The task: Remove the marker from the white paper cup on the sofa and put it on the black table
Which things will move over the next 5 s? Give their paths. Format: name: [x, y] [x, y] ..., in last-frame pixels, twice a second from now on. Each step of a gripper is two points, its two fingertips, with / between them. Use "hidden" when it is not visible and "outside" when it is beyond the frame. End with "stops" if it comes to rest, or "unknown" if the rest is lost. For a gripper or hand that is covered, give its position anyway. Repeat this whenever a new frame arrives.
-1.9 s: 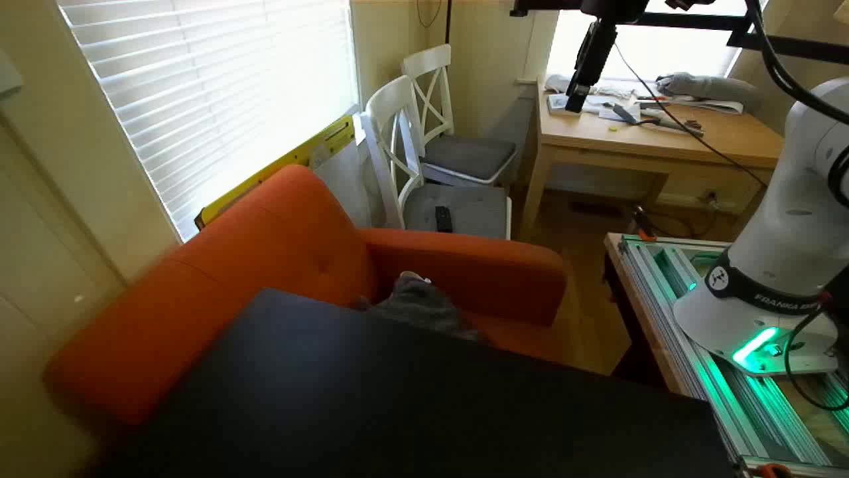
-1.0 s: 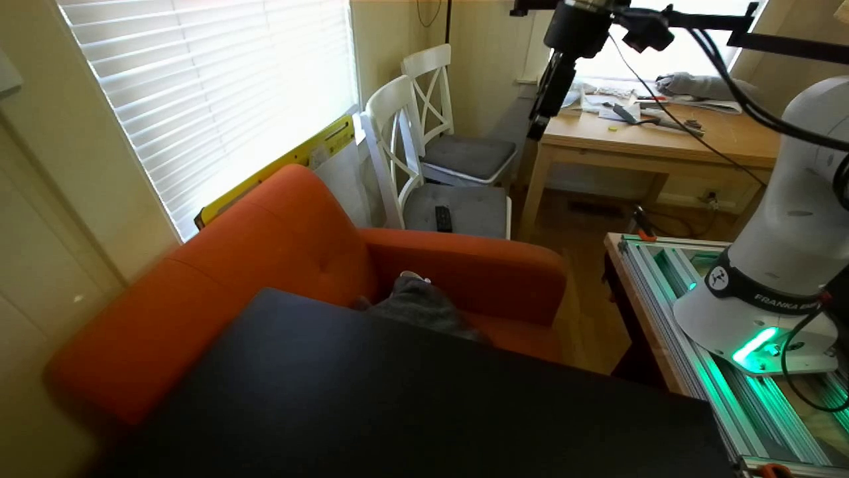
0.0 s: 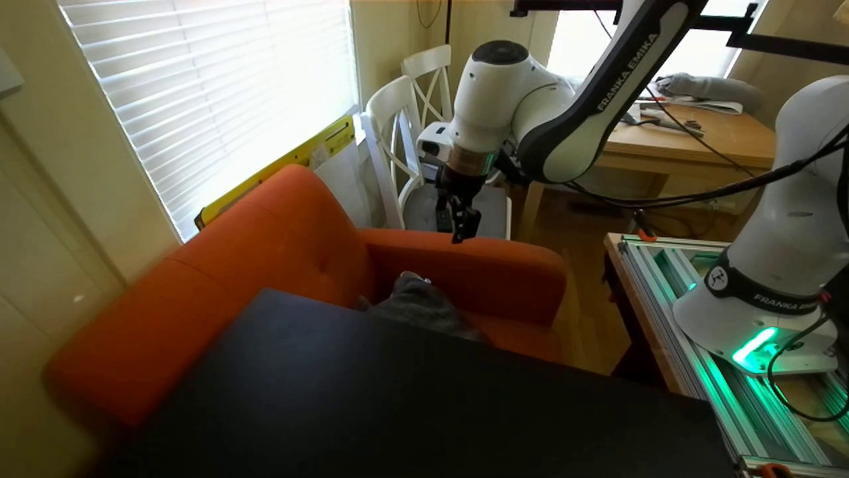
gripper: [441, 208]/[456, 239] [439, 205]/[454, 236] [437, 211]/[457, 238] [424, 240]/[446, 264] [415, 238]/[435, 263] [424, 246]/[444, 269] [427, 260]/[449, 282] [421, 265]/[445, 285] [421, 267]/[443, 284] [422, 271]/[441, 283] [423, 275]/[438, 285]

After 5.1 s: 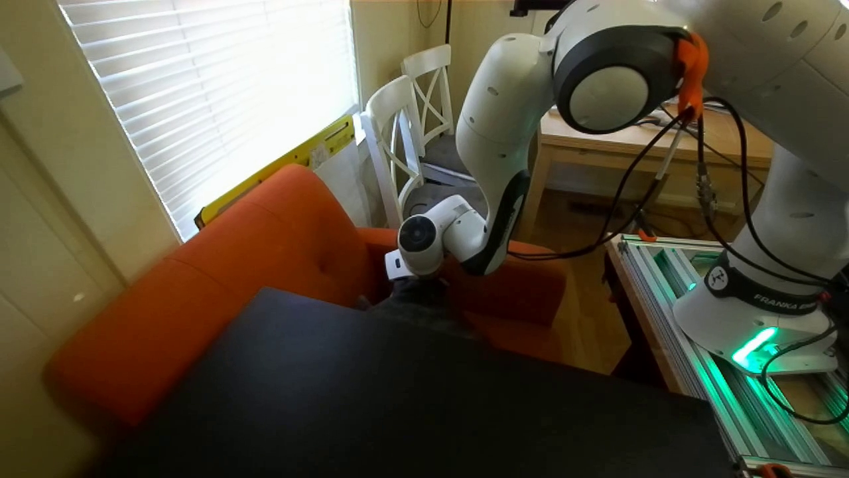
red and white marker: [418, 287] [421, 280] [424, 273] [424, 266] [415, 262] [406, 257] [409, 258] [435, 301] [458, 363] [451, 397] [382, 391]
gripper: [424, 277]/[435, 284] [419, 278]/[425, 282] [416, 259]/[422, 263] [443, 250]/[449, 256] [447, 256]/[453, 262] [433, 265]/[440, 272] [428, 250]/[437, 258] [443, 281]/[456, 289] [453, 325]/[467, 332] [447, 349]/[467, 357] [410, 324]/[461, 351]

